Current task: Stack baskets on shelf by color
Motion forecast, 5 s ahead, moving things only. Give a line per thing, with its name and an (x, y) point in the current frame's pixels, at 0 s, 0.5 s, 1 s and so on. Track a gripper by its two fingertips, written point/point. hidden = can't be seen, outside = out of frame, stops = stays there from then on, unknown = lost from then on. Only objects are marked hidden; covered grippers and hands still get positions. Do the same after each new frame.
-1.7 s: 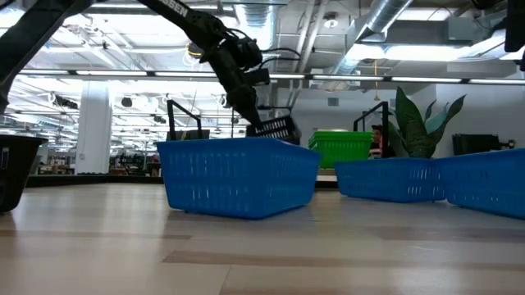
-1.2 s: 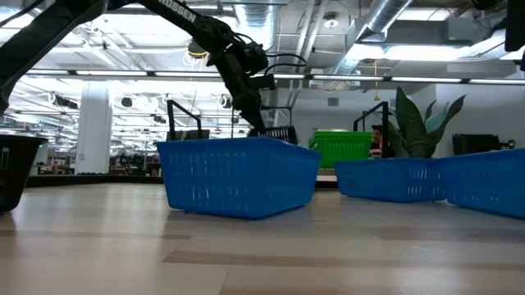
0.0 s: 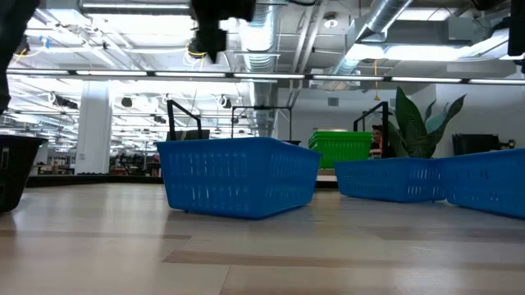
black plastic basket: (2, 174) (2, 174) (2, 174) (4, 174) (31, 171) (172, 61) (241, 47) (262, 94) (256, 118) (264, 131) (269, 151)
robot's left gripper: (212, 63)/(211, 53) (92, 119)/(94, 107) (11, 129)/(11, 122) outside outside (167, 96)/(167, 96) (239, 60)/(239, 60) (264, 99)/(264, 99) (262, 122)/(262, 122) (269, 120)/(268, 119) (258, 107)/(258, 108)
robot's right gripper: (512, 56)/outside (516, 57)/outside (516, 56)/outside (516, 56)/outside (518, 57)/outside (518, 59)/outside (515, 59)/outside (503, 59)/(517, 74) (499, 60)/(515, 74) stops

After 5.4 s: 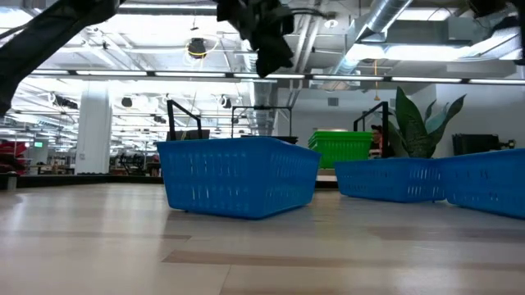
black plastic basket: hidden hidden (431, 190) (316, 182) (288, 180) (288, 180) (288, 180) (245, 180) (249, 146) (253, 111) (259, 108)
blue plastic basket: (239, 176) (239, 176) (239, 176) (184, 174) (171, 174) (171, 174) (171, 174) (166, 174) stops
blue plastic basket: (502, 183) (502, 183) hidden (517, 183) stops
robot's left gripper: (292, 64)/(292, 56) (271, 19)/(268, 4) outside outside outside (261, 83)/(263, 64) (250, 164)/(247, 164) (250, 173)/(250, 173) (275, 59)/(275, 59) (252, 74)/(252, 74) (255, 97)/(255, 97)
robot's right gripper: outside outside outside (280, 103)/(305, 123) (373, 2)/(393, 29) outside outside outside outside outside outside

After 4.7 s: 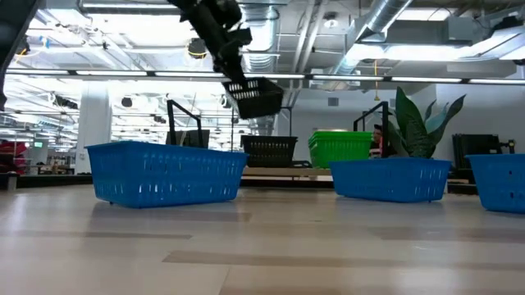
black plastic basket: (269, 153) (269, 153) (267, 153) (267, 153) (267, 153) (269, 153) (279, 153) (285, 153) stops
black plastic basket: (269, 151) (269, 151) (267, 151) (267, 151) (267, 151) (269, 151) (279, 151) (285, 151) stops
black plastic basket: (254, 98) (262, 115) (261, 120) (267, 148) (267, 148) (269, 148) (279, 149) (285, 149) stops
blue plastic basket: (166, 174) (166, 174) (166, 174) (166, 174) (166, 174) (166, 174) (166, 174) (166, 174) (166, 174) (166, 174) (191, 144)
robot's left gripper: (247, 87)/(247, 87) (257, 106)/(257, 106) (259, 109)/(259, 109) (257, 105)/(259, 103) (225, 131)/(225, 131) (236, 151)/(236, 151) (252, 145)/(252, 145) (223, 94)/(220, 87) (233, 136)/(211, 127) (218, 184)/(201, 180) (210, 162)/(210, 161)

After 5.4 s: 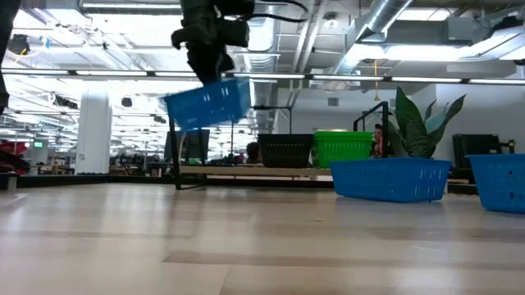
blue plastic basket: (208, 103) (215, 126) (220, 141) (224, 151) stops
blue plastic basket: (390, 179) (390, 179) (390, 179) (390, 179) (390, 179) (390, 179) (390, 179) (390, 179) (390, 179) (365, 167) (319, 159)
robot's left gripper: (216, 101)/(216, 101) (216, 115)/(216, 115) (223, 134)/(223, 134) (228, 133)/(227, 133) (239, 93)/(239, 93) (328, 50)/(330, 45) (363, 141)/(364, 141) (312, 165)/(312, 165) (379, 97)/(379, 97) (354, 170)/(354, 170) (242, 157)/(242, 157)

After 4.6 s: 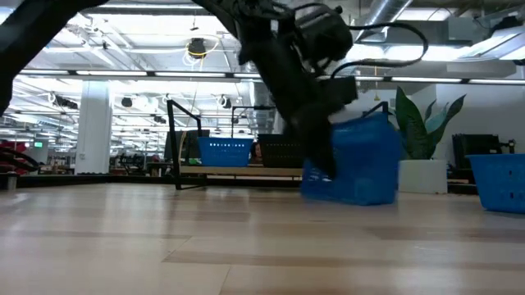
blue plastic basket: (353, 161) (311, 158) (311, 158) (311, 158) (311, 158) (304, 54) (257, 39) (221, 78) (211, 101) (209, 113) (219, 140)
robot's left gripper: (335, 177)/(335, 177) (252, 119)/(252, 119) (215, 68)/(222, 65) (236, 138)/(252, 127) (259, 168)/(270, 167) (272, 90)/(272, 90) (248, 45)/(248, 45) (213, 79)/(213, 79) (210, 100)/(210, 100) (212, 109)/(212, 109) (219, 106)/(216, 107)

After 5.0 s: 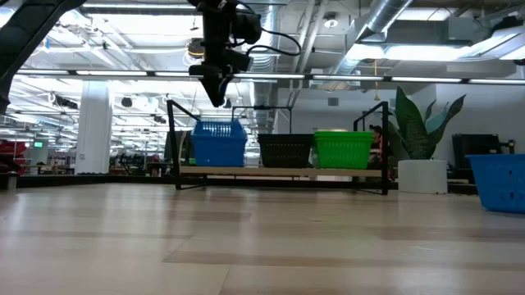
blue plastic basket: (517, 183) (517, 183) (482, 182) (448, 181) (413, 180) (413, 180) (403, 180) (354, 179) (304, 178) (281, 177) (281, 177)
robot's left gripper: (219, 106)/(216, 107) (240, 90)/(240, 89) (281, 30)/(279, 17) outside outside outside (329, 63)/(341, 41) (291, 11)/outside outside (242, 106)/(250, 92) (242, 142)/(247, 129)
robot's right gripper: outside outside outside (461, 173)/(490, 169) (289, 69)/(305, 92) (519, 4)/outside outside outside (326, 140)/(339, 145) (454, 100)/(465, 102) outside

